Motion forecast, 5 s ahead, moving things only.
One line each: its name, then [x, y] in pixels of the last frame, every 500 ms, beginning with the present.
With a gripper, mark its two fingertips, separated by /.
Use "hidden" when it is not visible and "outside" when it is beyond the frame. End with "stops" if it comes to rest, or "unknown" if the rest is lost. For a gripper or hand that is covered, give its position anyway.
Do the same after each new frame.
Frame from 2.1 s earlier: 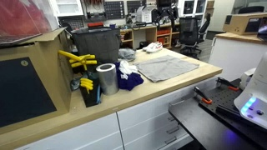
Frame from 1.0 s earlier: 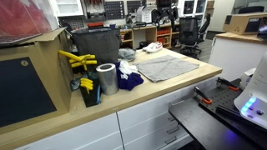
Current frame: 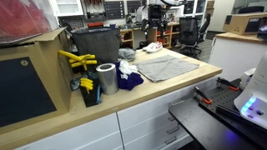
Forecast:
gripper: [161, 39]/[147, 39] [161, 40]/[148, 40] [163, 51]/[150, 52] [166, 66]/[153, 68] [166, 78]/[153, 80] [160, 82]/[146, 83] [161, 83]/[147, 85] [164, 79]/[151, 82] [161, 80]/[155, 82] [157, 81]/[157, 81] [156, 82]/[156, 82]

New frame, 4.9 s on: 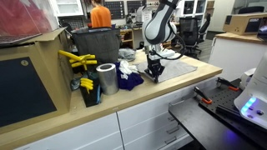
gripper: [156, 82]/[156, 82] [158, 79]/[157, 79] [158, 77]/[157, 77] [158, 74]/[158, 74] [158, 73]/[158, 73] [160, 72]/[160, 73] [163, 72]/[163, 72] [167, 71]/[166, 71] [169, 69]/[168, 69] [173, 65]/[173, 66] [180, 64]/[180, 64]

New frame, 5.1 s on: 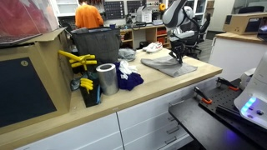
grey cloth: [170, 66] [171, 66] [172, 65] [173, 65] stops
gripper: [181, 63]/[181, 64] [187, 62]/[186, 62] [187, 60]/[187, 60] [190, 59]/[190, 59] [193, 59]/[193, 59] [195, 57]/[194, 57] [197, 57]/[193, 58] [198, 54]/[187, 58] [188, 52]/[176, 56] [188, 52]/[176, 57] [185, 54]/[174, 57]

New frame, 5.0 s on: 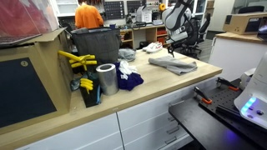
gripper: [185, 54]/[174, 57] [177, 51]/[166, 52] [168, 54]/[159, 54] [162, 57]/[154, 55] [159, 58]/[151, 56] [157, 60]/[151, 59] [155, 60]/[154, 60] [159, 52]/[159, 52] [169, 48]/[168, 48] [177, 49]/[176, 49] [180, 48]/[176, 47]

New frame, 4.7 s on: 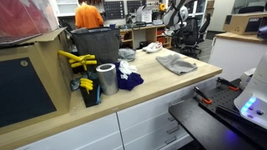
gripper: [180, 49]/[178, 48] [177, 46]/[170, 44] [173, 48]/[163, 48] [180, 53]/[169, 55] [189, 52]/[178, 56] [195, 57]/[184, 61] [206, 58]/[193, 62] [204, 59]/[191, 61] [203, 62]/[192, 63] [198, 64]/[194, 64] [196, 64]/[195, 64]

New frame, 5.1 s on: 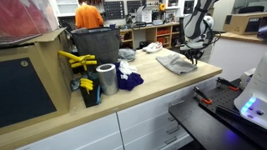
gripper: [196, 64]/[193, 64] [200, 65]/[191, 65] [197, 66]/[195, 66] [197, 64]/[196, 64] [196, 58]/[195, 58] [196, 58]/[195, 58] [204, 56]/[204, 56] [211, 55]/[208, 56] [209, 55]/[199, 56] [193, 58]/[182, 58] [181, 68]/[177, 68]

